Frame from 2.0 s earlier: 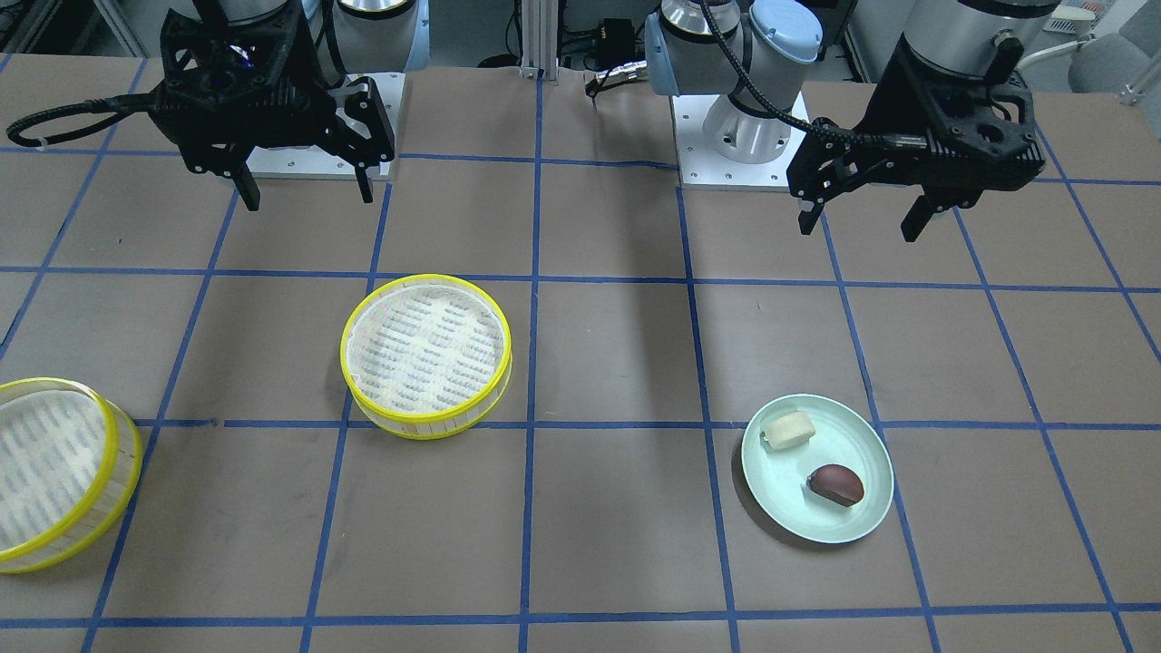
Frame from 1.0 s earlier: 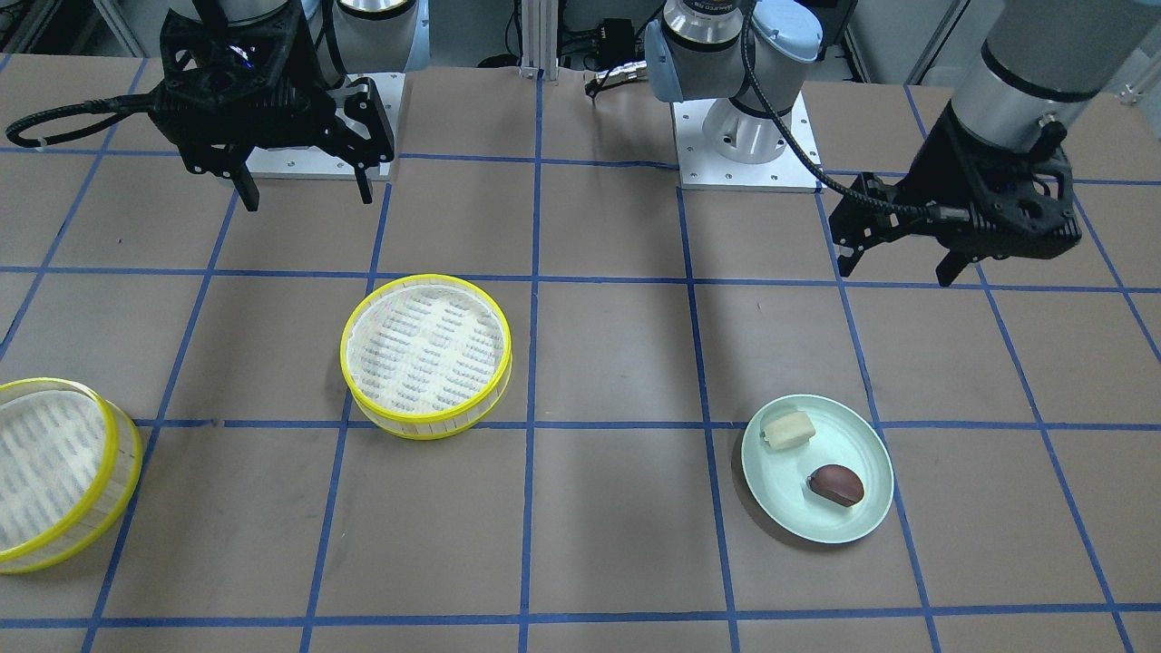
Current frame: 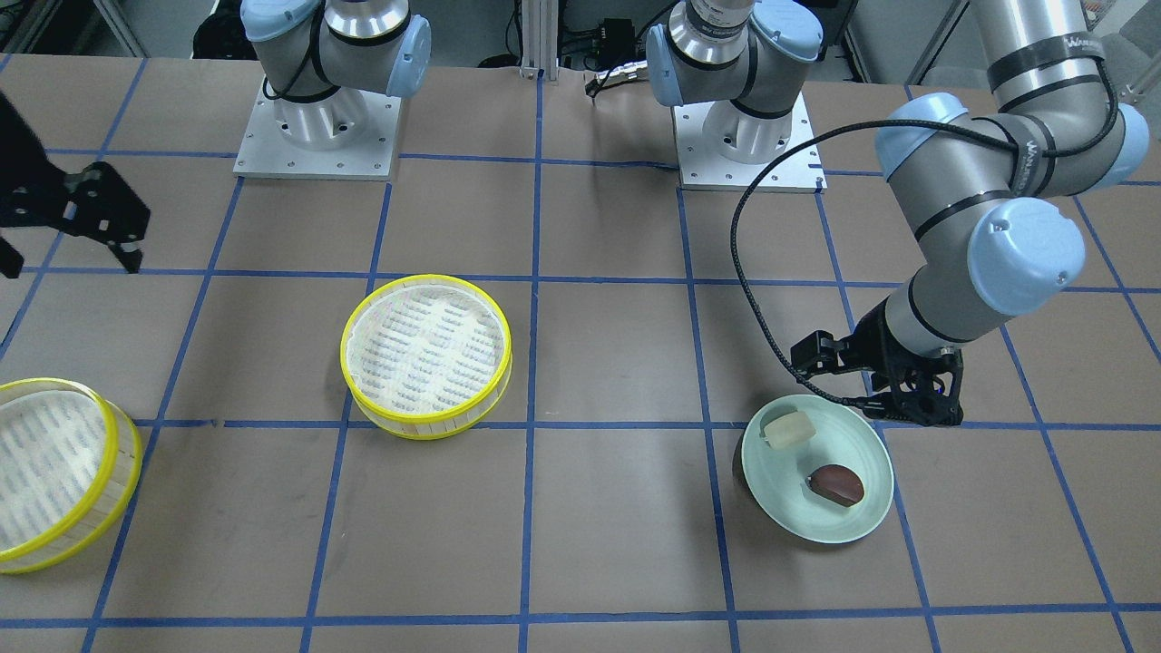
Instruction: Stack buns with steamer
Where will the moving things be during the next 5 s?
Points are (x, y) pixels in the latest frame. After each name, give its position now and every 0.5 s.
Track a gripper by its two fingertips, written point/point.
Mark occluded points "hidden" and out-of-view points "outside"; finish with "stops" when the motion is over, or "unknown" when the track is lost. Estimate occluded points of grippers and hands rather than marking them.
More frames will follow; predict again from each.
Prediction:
white bun: (787, 432) (790, 434) (793, 436) (796, 439) (708, 404) (608, 365) (513, 328) (474, 323) hidden hidden hidden
yellow-rimmed steamer tray: (47, 475) (47, 475) (47, 475) (47, 475) (56, 460) (67, 444) (83, 425) (199, 379) (266, 364) (331, 352) (377, 343)
robot's left gripper: (869, 383)/(800, 377) (845, 418)/(783, 411) (827, 425)/(777, 423) (808, 430)/(803, 430) (808, 429)/(803, 430) (644, 390)/(640, 392) (515, 340)/(510, 341) (481, 324)/(474, 325) (481, 313)/(450, 319) (562, 337)/(493, 348) (713, 384)/(638, 380)
robot's right gripper: (135, 266)/(24, 271) outside outside outside outside outside outside (100, 393)/(92, 394) (187, 368)/(179, 369) (242, 355)/(235, 355) (298, 346)/(291, 346)

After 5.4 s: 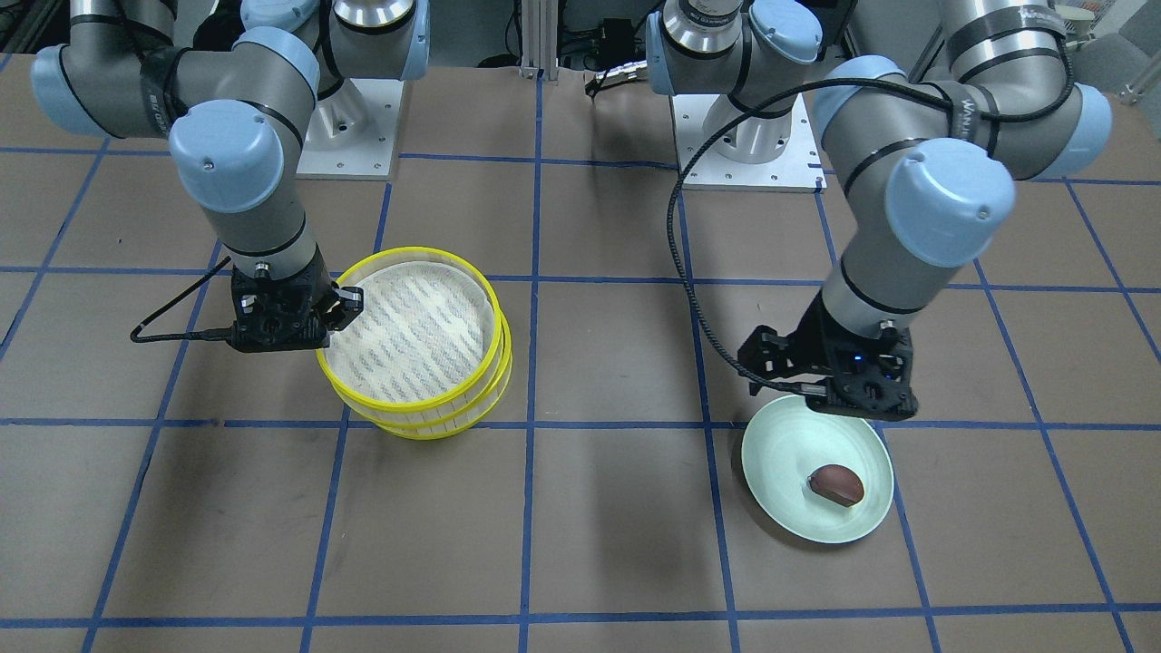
brown bun: (836, 484) (836, 484) (836, 484) hidden hidden hidden hidden hidden (566, 380) (485, 327) (425, 294)
robot's left gripper: (826, 398)/(749, 389) (900, 425)/(824, 411) (902, 477)/(830, 453) (878, 503)/(813, 474) (861, 503)/(800, 475) (855, 503)/(817, 487) (849, 485)/(826, 479) (713, 446)/(695, 444) (540, 374)/(525, 374) (452, 309)/(437, 307) (457, 301)/(418, 296)
robot's right gripper: (325, 341)/(318, 342) (332, 339)/(325, 340) (337, 337)/(330, 337) (336, 339)/(325, 339) (353, 339)/(281, 344) (308, 293)/(209, 297) (303, 232)/(197, 232) (311, 225)/(209, 223) stops

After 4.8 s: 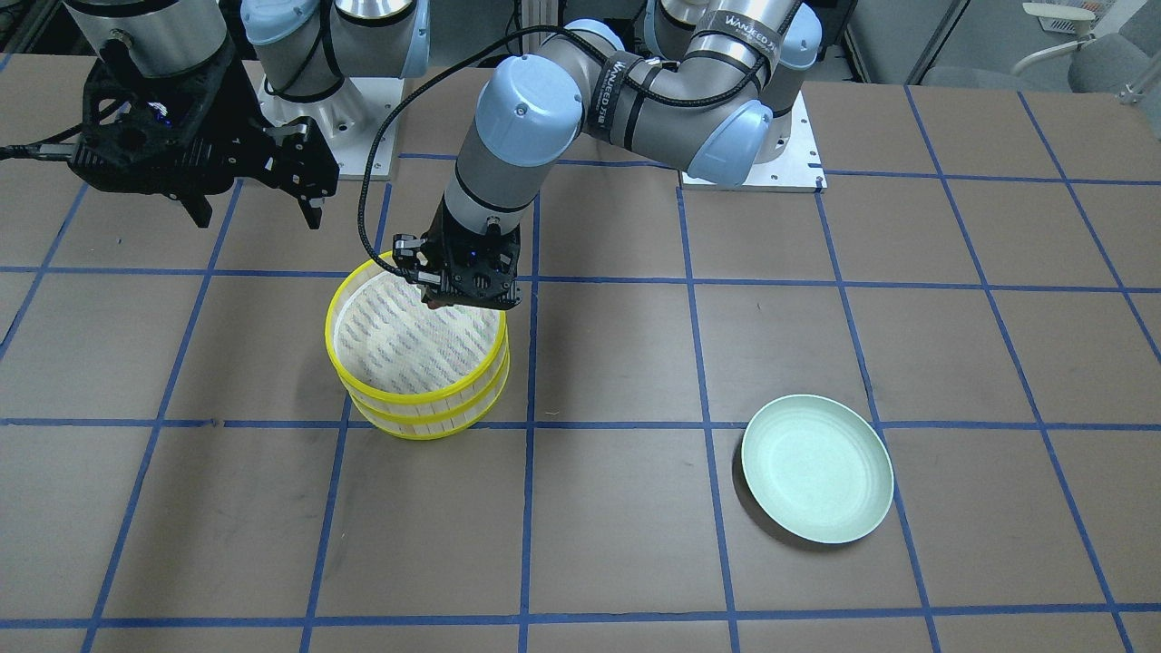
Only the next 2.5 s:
brown bun: (435, 294) (408, 293) (381, 292) stops
robot's left gripper: (445, 301)/(428, 298) (481, 305)/(410, 296) (599, 349)/(521, 347) (819, 352)/(733, 355) (914, 273)/(822, 277) (916, 244)/(824, 249)

